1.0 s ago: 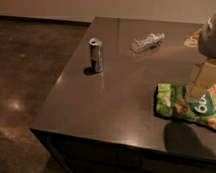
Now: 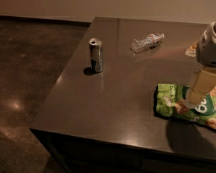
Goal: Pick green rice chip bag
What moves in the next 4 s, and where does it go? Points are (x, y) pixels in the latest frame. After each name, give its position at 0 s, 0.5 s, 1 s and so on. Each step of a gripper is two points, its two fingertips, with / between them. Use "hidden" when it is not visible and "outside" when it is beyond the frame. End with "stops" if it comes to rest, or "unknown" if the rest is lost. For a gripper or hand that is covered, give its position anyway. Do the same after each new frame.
green rice chip bag: (191, 104) (191, 104) (191, 104) (191, 104) (191, 104) (191, 103) (187, 92) (181, 76) (175, 61)
robot gripper: (186, 53)/(188, 106) (184, 61)/(186, 112) (179, 68)/(184, 116) (175, 74)/(183, 119) (173, 81)/(182, 118) (173, 86)/(178, 110) (171, 77)/(174, 96) (167, 62)/(168, 80) (163, 46)/(163, 64)

